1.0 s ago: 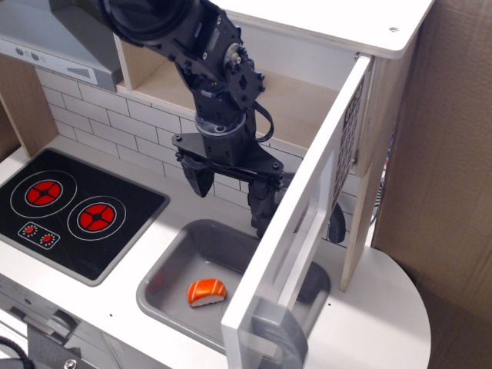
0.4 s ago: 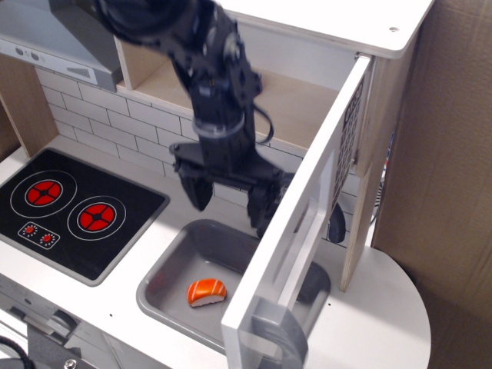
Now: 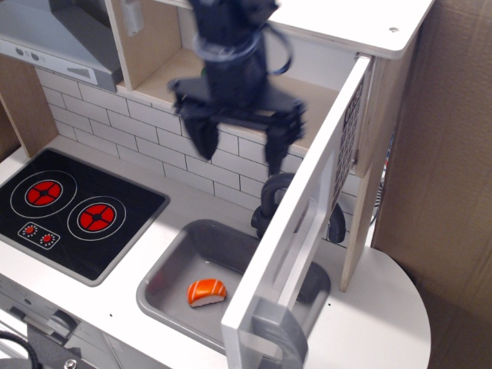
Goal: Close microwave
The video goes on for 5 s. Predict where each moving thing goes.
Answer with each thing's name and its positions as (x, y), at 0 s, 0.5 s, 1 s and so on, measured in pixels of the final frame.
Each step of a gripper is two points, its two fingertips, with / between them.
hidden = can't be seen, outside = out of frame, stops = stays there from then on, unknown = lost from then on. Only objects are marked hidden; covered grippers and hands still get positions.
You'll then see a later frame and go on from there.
white microwave door: (303, 228) (309, 230) (307, 230) (285, 218) (263, 206) (236, 173) (216, 142) (215, 139) (215, 138) (215, 122) (222, 94)
black robot gripper: (208, 160)/(274, 175) (237, 126)/(311, 137) (266, 125)/(344, 135) (249, 131)/(326, 146) (233, 138)/(308, 157) (193, 125)/(262, 146) (159, 93)/(223, 115) (182, 103)/(257, 122) (218, 180)/(288, 187) (217, 186)/(278, 194) (206, 161)/(259, 172)

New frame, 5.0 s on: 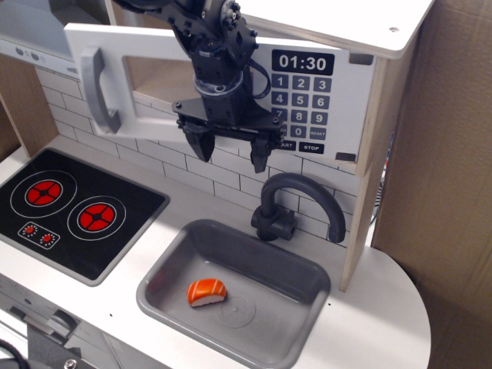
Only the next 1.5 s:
white microwave door: (222, 94) (230, 84) (237, 76) (240, 74)
black robot gripper: (206, 161)/(259, 172) (204, 148)/(256, 159) (198, 139)/(251, 149) (198, 136)/(251, 145)

